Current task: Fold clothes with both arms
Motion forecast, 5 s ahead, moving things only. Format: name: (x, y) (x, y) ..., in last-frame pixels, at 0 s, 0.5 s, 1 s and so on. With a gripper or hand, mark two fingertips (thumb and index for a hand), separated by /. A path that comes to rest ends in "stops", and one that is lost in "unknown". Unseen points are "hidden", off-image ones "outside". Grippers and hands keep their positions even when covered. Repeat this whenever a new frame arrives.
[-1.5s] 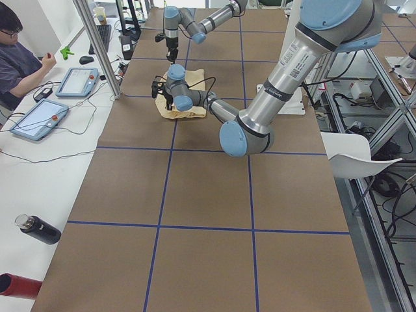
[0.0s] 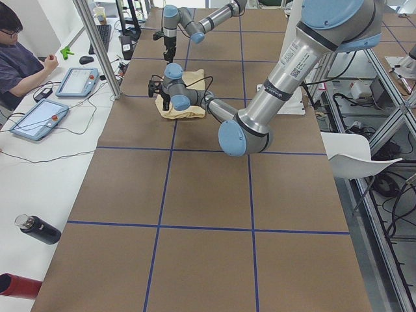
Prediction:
pale yellow garment: (183, 95) (183, 95) (183, 95) (183, 95) (183, 95) (183, 95) (184, 94) (186, 93) (188, 92) (196, 87) (206, 82)
hand on the left: (47, 58)/(51, 56) (44, 55)/(48, 52) (42, 53)/(46, 48) stops
hand on the right: (49, 56)/(55, 56) (49, 54)/(54, 53) (48, 51)/(53, 49) stops
robot's left gripper: (165, 110)/(165, 103) (165, 107)/(166, 93) (167, 100)/(168, 86) stops
robot's right gripper: (170, 66)/(171, 65) (171, 67)/(176, 63) (185, 70)/(190, 66) (194, 75)/(199, 70) (197, 75)/(201, 70) (199, 76)/(203, 71) (201, 76)/(202, 74) (204, 73)/(204, 73) (210, 68)/(210, 68) (220, 62)/(220, 62) (232, 60)/(232, 60)

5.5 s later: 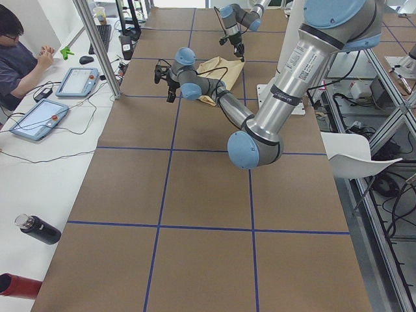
pale yellow garment: (215, 79) (222, 78) (227, 78) stops
robot's left gripper: (169, 101)/(170, 86) (169, 101)/(170, 87) (170, 100)/(171, 86) (172, 99)/(173, 84) (198, 96)/(197, 82) (222, 97)/(221, 83) (226, 102)/(225, 89) (226, 105)/(224, 92) (225, 104)/(223, 94) (222, 104)/(221, 94) (221, 104)/(220, 95)
robot's right gripper: (244, 62)/(244, 62) (252, 63)/(252, 63) (259, 64)/(260, 64) (250, 64)/(254, 60) (223, 54)/(229, 50) (209, 46)/(214, 44) (205, 45)/(209, 41) stops

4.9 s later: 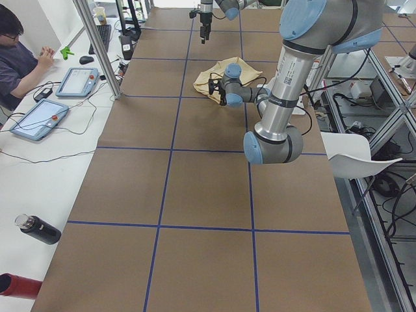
pale yellow garment: (226, 79) (226, 79) (226, 79) (226, 79) (226, 79) (224, 81) (222, 83) (219, 85) (210, 88) (201, 92) (197, 93)
robot's left gripper: (221, 104)/(220, 94) (221, 104)/(220, 95) (220, 104)/(220, 96) (220, 102)/(220, 98) (220, 99)/(220, 98) (215, 98)/(215, 98) (203, 100)/(203, 99) (190, 100)/(190, 100) (178, 100)/(178, 100) (167, 99)/(167, 98) (161, 99)/(161, 99)

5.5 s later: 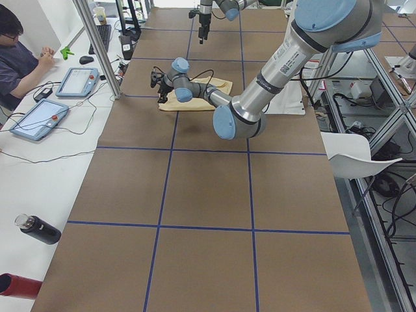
robot's left gripper: (159, 102)/(159, 93) (161, 105)/(161, 91) (172, 112)/(173, 98) (179, 121)/(181, 106) (180, 122)/(183, 108) (181, 122)/(183, 108) (181, 121)/(183, 107) (181, 122)/(183, 107) (181, 121)/(183, 107) (182, 119)/(184, 105) (184, 117)/(186, 103)
robot's right gripper: (202, 44)/(206, 40) (204, 50)/(206, 46) (209, 65)/(209, 58) (215, 75)/(212, 66) (218, 82)/(214, 72) (221, 87)/(217, 76) (223, 87)/(218, 77) (224, 87)/(219, 77) (224, 87)/(220, 77) (224, 86)/(219, 76) (222, 84)/(218, 74)

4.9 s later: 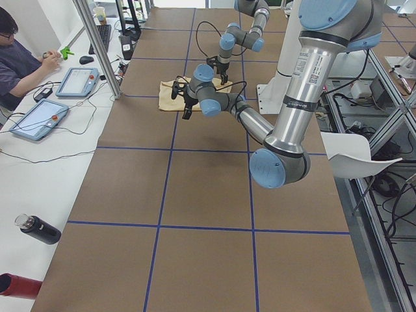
robot's right gripper: (223, 84)/(219, 74) (223, 80)/(219, 70) (222, 77)/(218, 67) (216, 81)/(212, 71) (210, 87)/(206, 78) (209, 87)/(205, 77) (209, 86)/(205, 76) (206, 83)/(203, 73) (208, 76)/(205, 66) (206, 76)/(203, 66) (194, 82)/(191, 72)

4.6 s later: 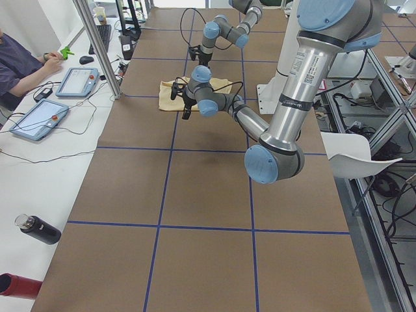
robot's left gripper: (184, 118)/(186, 104) (183, 118)/(186, 104) (183, 119)/(186, 105) (183, 120)/(185, 106) (182, 119)/(185, 105) (186, 116)/(188, 101) (210, 104)/(207, 89) (226, 105)/(221, 91) (227, 108)/(223, 96) (227, 109)/(223, 98) (226, 110)/(222, 100)
robot's right gripper: (204, 77)/(201, 67) (191, 83)/(188, 73) (186, 84)/(183, 73) (184, 82)/(181, 72) (180, 76)/(177, 66) (184, 72)/(181, 63) (194, 67)/(192, 60) (196, 64)/(196, 58) stops

